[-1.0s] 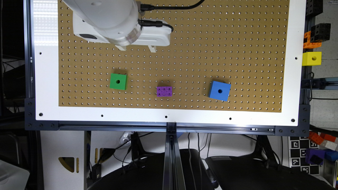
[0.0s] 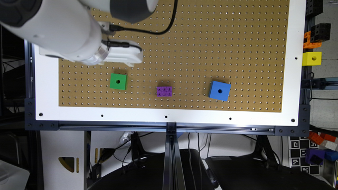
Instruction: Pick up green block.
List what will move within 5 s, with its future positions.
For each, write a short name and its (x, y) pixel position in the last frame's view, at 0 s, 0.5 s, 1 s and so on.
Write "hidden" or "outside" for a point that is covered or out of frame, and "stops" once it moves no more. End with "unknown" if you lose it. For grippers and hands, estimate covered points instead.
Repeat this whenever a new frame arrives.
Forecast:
green block: (118, 82) (118, 82) (118, 82) (118, 82) (118, 82) (118, 82) (118, 82) (119, 81) (118, 81) (113, 80) (108, 79)
gripper: (115, 62) (102, 69) (99, 70) (108, 73) (113, 77) (116, 81) (119, 82) (120, 85) (119, 84) (114, 84) (109, 83)

